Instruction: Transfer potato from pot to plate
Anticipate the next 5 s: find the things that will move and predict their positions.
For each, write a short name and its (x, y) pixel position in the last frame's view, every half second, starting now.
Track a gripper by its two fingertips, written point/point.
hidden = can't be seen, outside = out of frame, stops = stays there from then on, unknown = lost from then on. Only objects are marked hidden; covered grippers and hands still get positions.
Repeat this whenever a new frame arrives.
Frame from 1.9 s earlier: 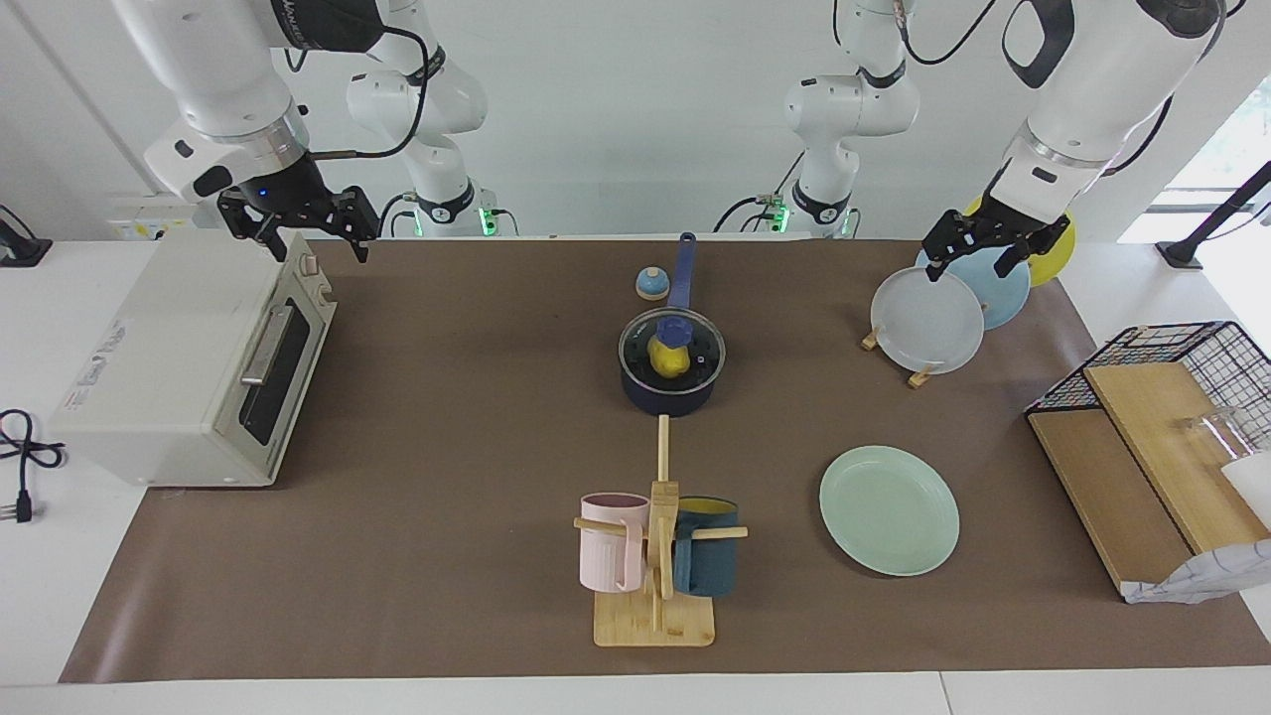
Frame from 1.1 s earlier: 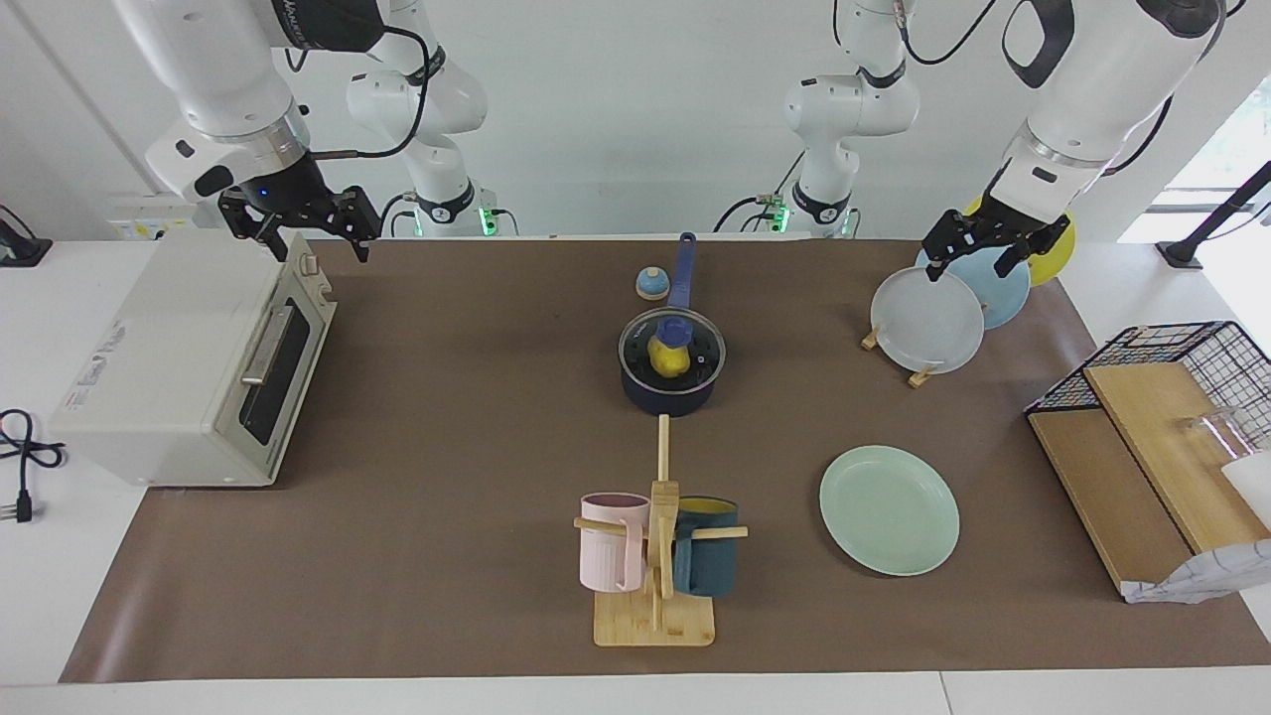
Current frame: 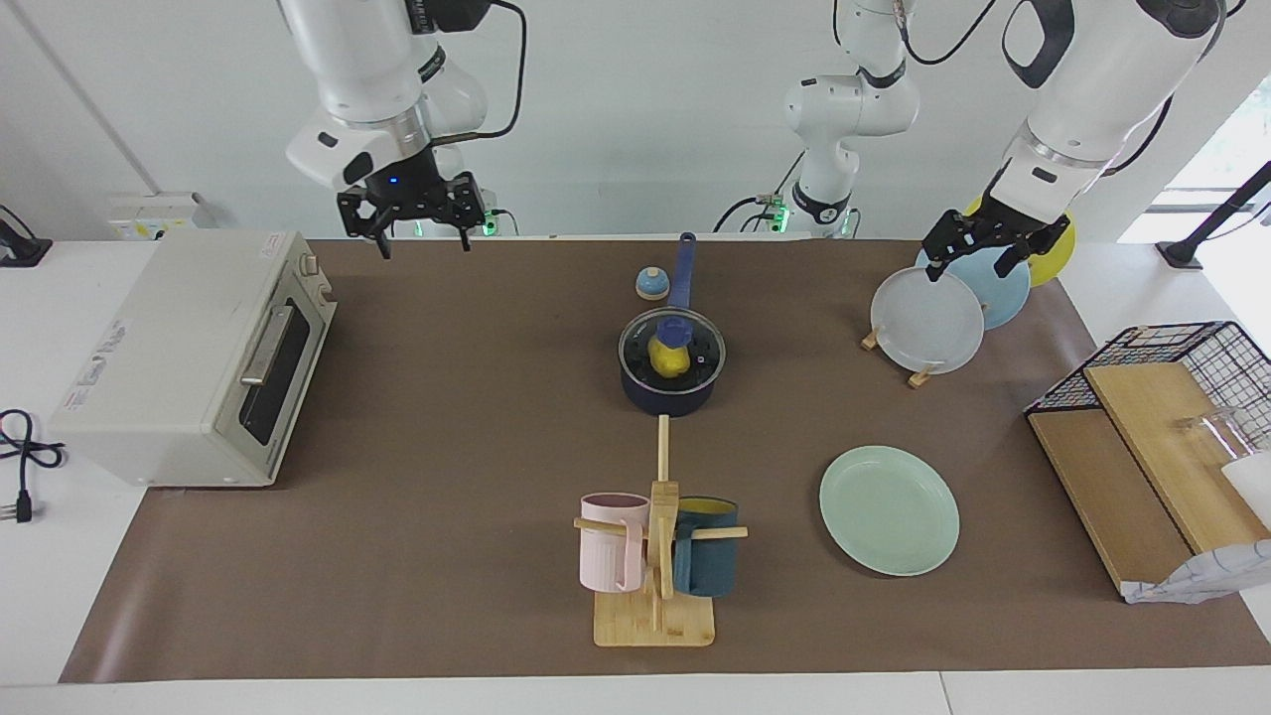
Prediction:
glass lid with blue knob: (671, 348) (671, 348) (671, 348) (671, 348) (671, 348) (671, 348) (671, 347) (670, 345) (629, 356) (446, 415) (398, 429)
robot's left gripper: (936, 277)/(999, 273) (936, 277)/(999, 273) (936, 277)/(999, 273) (936, 277)/(999, 273) (936, 277)/(999, 273) (936, 277)/(999, 273) (935, 274)/(998, 270) (938, 274)/(1001, 270) (918, 275)/(981, 272) (748, 301)/(808, 301) (660, 346)/(714, 346)
robot's right gripper: (467, 259)/(537, 249) (645, 291)/(703, 280) (660, 334)/(711, 322) (660, 341)/(712, 329) (661, 345)/(698, 337) (652, 347)/(703, 335) (657, 350)/(697, 341) (667, 351)/(689, 346) (598, 380)/(622, 373) (433, 421)/(459, 412) (388, 438)/(413, 431)

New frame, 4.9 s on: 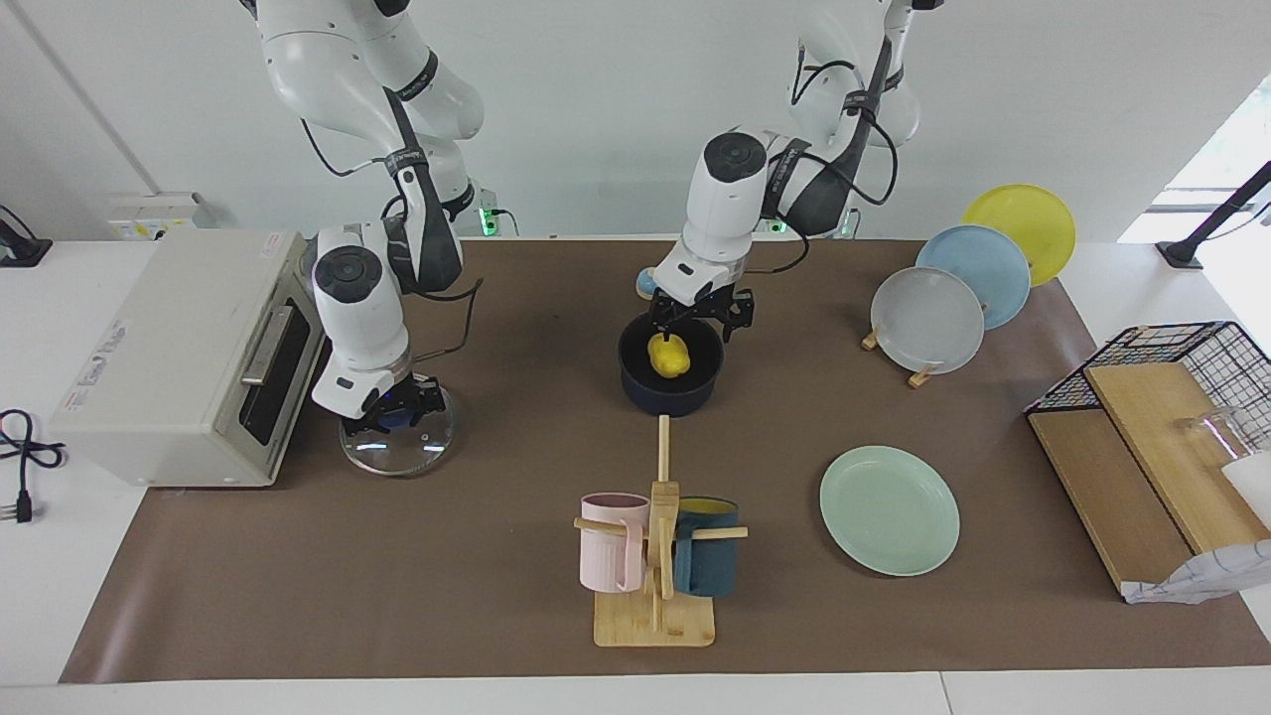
yellow potato: (669, 355) (669, 355) (669, 355) (669, 357) (670, 358) (683, 352) (753, 345) (858, 393) (904, 469) (894, 497) (888, 492)
robot's left gripper: (667, 339)/(721, 340) (653, 354)/(705, 353) (649, 360)/(698, 356) (641, 362)/(690, 357) (647, 364)/(681, 361) (658, 361)/(693, 357) (716, 336)/(755, 330) (862, 388)/(902, 386) (889, 481)/(930, 483) (869, 499)/(908, 502) (871, 485)/(930, 490)
robot's right gripper: (388, 435)/(413, 428) (387, 440)/(419, 431) (332, 384)/(400, 373) (323, 280)/(399, 274) (310, 266)/(386, 266) (306, 249)/(381, 250) (286, 252)/(360, 256) (294, 253)/(367, 255) (292, 262)/(365, 264) (285, 261)/(358, 264) (281, 261)/(354, 264)

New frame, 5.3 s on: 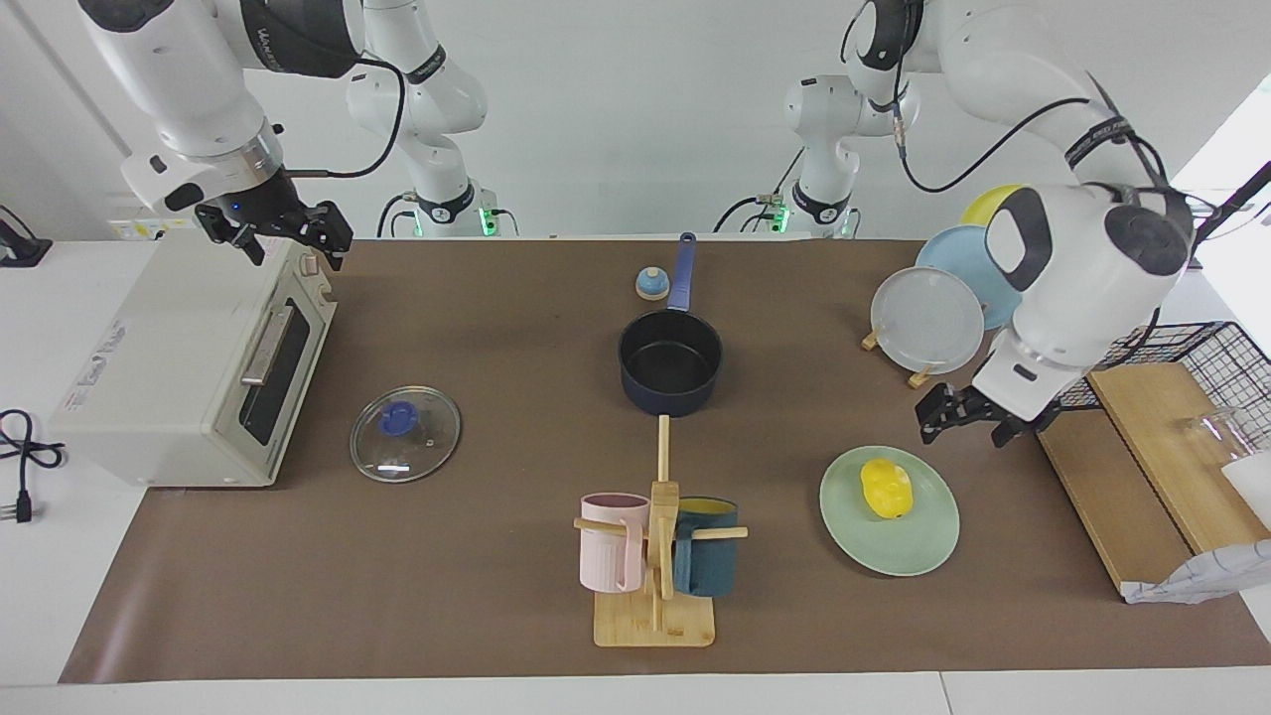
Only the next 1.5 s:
robot's left gripper: (930, 439)/(995, 442) (983, 308)/(1053, 308) (943, 294)/(1005, 293) (941, 267)/(1006, 267)

